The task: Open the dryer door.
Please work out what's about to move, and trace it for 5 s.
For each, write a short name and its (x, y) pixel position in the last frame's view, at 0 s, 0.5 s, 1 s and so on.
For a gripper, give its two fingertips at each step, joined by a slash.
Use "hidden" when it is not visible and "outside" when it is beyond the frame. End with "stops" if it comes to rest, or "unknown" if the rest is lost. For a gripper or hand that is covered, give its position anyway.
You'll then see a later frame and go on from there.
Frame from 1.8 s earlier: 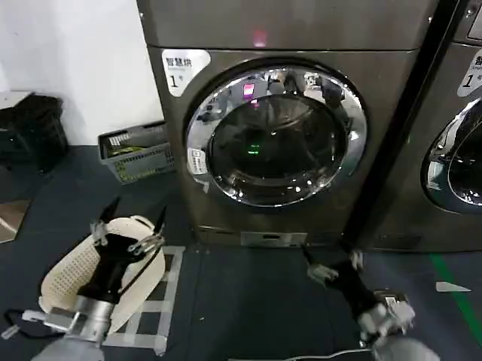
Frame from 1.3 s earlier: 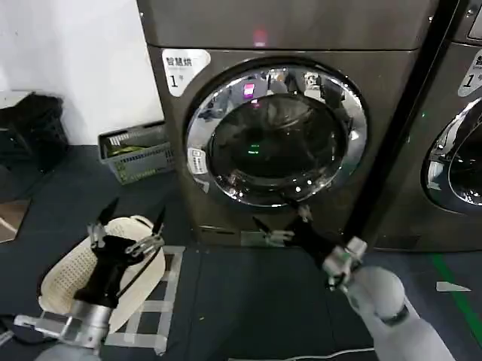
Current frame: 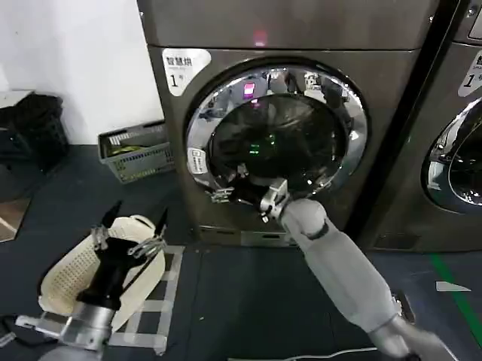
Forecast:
round chrome-rimmed glass dryer door: (276, 138) (276, 138) (275, 139) (272, 145) (271, 155) (276, 165) (284, 174) (294, 183) (300, 189) (309, 193) (334, 208)
robot's left gripper: (128, 197)/(165, 203) (133, 198)/(169, 204) (134, 199)/(170, 205) (113, 198)/(149, 202) (94, 192)/(130, 195) (102, 177)/(134, 182) (122, 159)/(150, 168) (157, 157)/(181, 170) (213, 170)/(233, 188) (248, 185)/(266, 205) (277, 198)/(295, 223)
robot's right gripper: (197, 179)/(214, 162) (187, 181)/(203, 164) (179, 191)/(193, 173) (177, 210)/(188, 188) (183, 232)/(190, 204) (202, 258)/(203, 226) (228, 288)/(223, 251) (250, 306)/(242, 266) (280, 294)/(276, 256) (321, 271)/(325, 240) (403, 218)/(426, 201)

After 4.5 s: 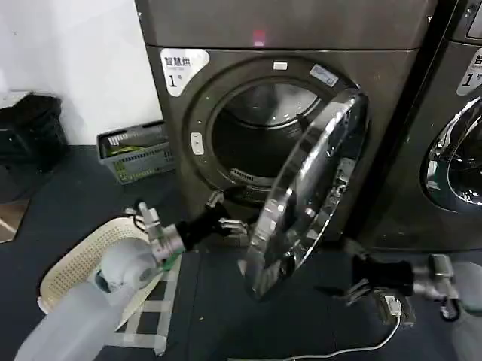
round chrome-rimmed glass dryer door: (309, 193) (334, 208) (364, 219) (396, 226) (429, 225) (449, 208) (456, 200) (454, 185) (453, 174) (455, 178) (455, 178)
robot's left gripper: (248, 185)/(266, 205) (277, 198)/(295, 223) (310, 212)/(328, 241) (341, 224)/(360, 254) (388, 226)/(410, 258) (417, 203)/(442, 234) (414, 193)/(439, 220) (382, 183)/(404, 206) (380, 180)/(401, 204) (383, 183)/(404, 207) (414, 184)/(438, 211)
robot's right gripper: (321, 271)/(325, 240) (403, 218)/(426, 201) outside outside outside outside outside outside outside outside outside

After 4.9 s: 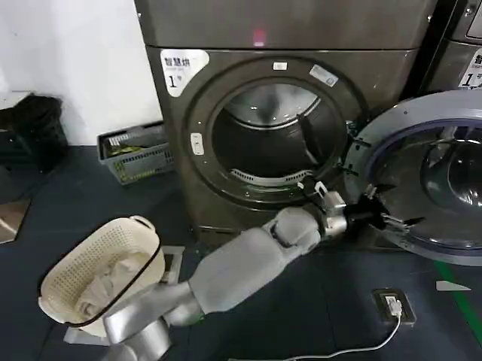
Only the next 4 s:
robot's left gripper: (404, 185)/(427, 211) (416, 177)/(443, 209) (350, 173)/(372, 204) (262, 210)/(274, 239) (177, 232)/(186, 258) (115, 235)/(121, 262) (81, 247)/(86, 273) (59, 256)/(62, 283) (55, 256)/(57, 284)

